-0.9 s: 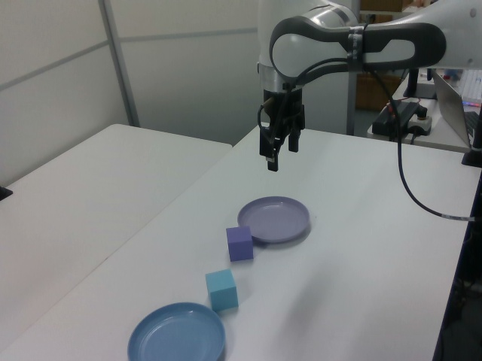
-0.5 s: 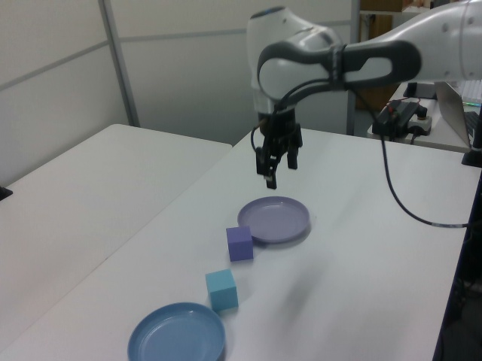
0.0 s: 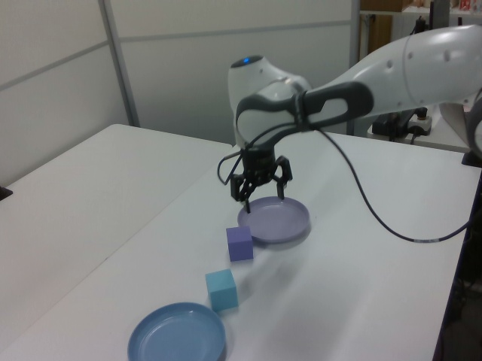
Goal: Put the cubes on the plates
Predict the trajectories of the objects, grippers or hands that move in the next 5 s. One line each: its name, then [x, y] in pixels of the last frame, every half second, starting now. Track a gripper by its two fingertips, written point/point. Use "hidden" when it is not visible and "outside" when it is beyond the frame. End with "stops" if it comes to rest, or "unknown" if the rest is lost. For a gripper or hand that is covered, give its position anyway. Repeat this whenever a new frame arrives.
purple cube: [240, 244] [238, 246] [231, 244] [234, 245] [227, 237] [249, 210] [265, 211] [273, 217] stops
gripper: [280, 199]/[249, 212] [264, 241]/[231, 245] [252, 241]/[219, 243] [252, 252]/[219, 254] [238, 248]/[215, 250] [254, 216]/[232, 216] [283, 211]/[256, 213] [270, 211]/[237, 221] [242, 244]/[208, 258] [226, 277]/[190, 289] [230, 269]/[194, 280]

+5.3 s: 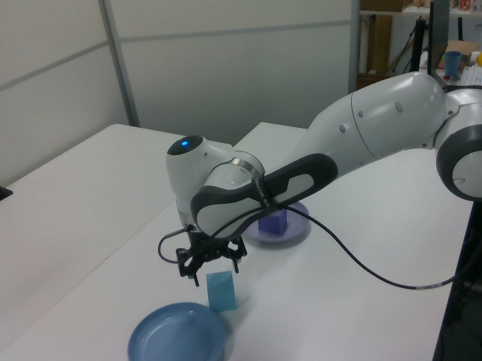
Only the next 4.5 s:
light blue cube: [221, 291] [222, 287] [218, 267] [202, 294] [193, 321] [191, 329] stops
gripper: [234, 271]/[198, 284] [239, 281]/[211, 292] [227, 255]/[207, 266] [205, 279]/[190, 296] [195, 306]/[178, 332] [201, 244]/[174, 272] [264, 181]/[245, 206] [289, 158]/[268, 180] [295, 153]/[271, 171] [293, 152]/[267, 168]

